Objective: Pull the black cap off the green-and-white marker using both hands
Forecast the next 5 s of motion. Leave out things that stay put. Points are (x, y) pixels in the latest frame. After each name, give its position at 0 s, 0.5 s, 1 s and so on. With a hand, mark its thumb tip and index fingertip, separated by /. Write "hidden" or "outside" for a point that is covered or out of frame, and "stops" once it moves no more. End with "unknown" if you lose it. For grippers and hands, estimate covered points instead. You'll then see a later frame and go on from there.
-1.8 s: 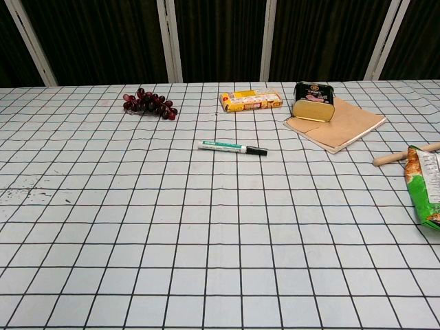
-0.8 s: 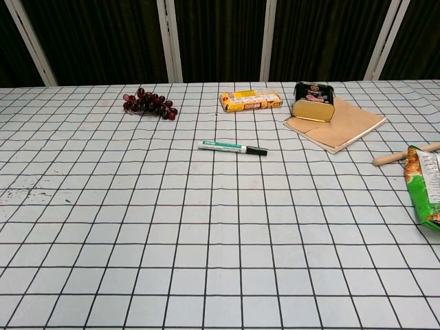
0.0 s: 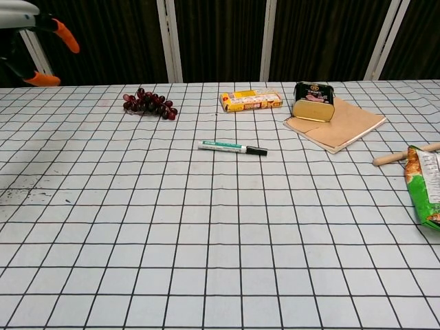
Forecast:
green-and-white marker: (228, 147) (228, 147) (228, 147) (228, 147) (228, 147) (228, 147) (230, 150) (231, 152) (232, 143) (229, 119) (201, 77)
black marker cap: (256, 151) (256, 151) (256, 151) (256, 151) (256, 151) (256, 151) (259, 151) (262, 152) (263, 143) (261, 119) (239, 74)
left robot hand: (58, 82)/(77, 52) (147, 93)/(157, 74) (182, 117)/(189, 101) (211, 138)/(214, 124) (216, 144)/(217, 132) (218, 151)/(219, 140) (222, 156)/(222, 145) (226, 158)/(225, 147) (228, 148)/(227, 138) (224, 125)/(223, 115) (196, 82)/(195, 72)

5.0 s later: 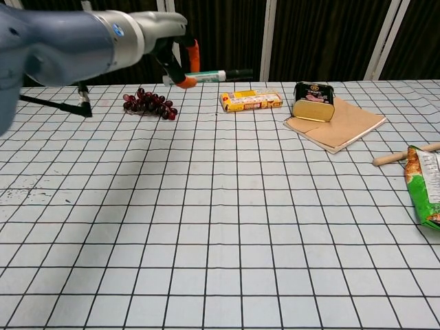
green-and-white marker: (201, 77) (192, 65) (200, 67) (219, 78) (228, 82) (229, 82) (230, 83) (231, 85) (219, 88) (185, 103) (166, 136)
black marker cap: (239, 74) (234, 61) (243, 63) (262, 75) (272, 80) (273, 79) (273, 80) (275, 84) (284, 88) (297, 102) (279, 151)
left robot hand: (196, 82)/(195, 72) (186, 71)/(186, 60) (193, 72)/(194, 61) (213, 83)/(213, 72) (222, 88)/(222, 77) (223, 88)/(223, 77) (224, 89)/(224, 78) (225, 91)/(225, 79) (212, 93)/(213, 82) (178, 108)/(178, 97) (158, 139)/(160, 130)
right robot hand: outside outside (332, 80)/(318, 24) (297, 82)/(289, 35) (277, 84)/(277, 54) (277, 87)/(279, 67) (272, 89)/(274, 73) (269, 90)/(272, 78) (280, 92)/(284, 81) (294, 105)/(298, 95) (285, 139)/(286, 119)

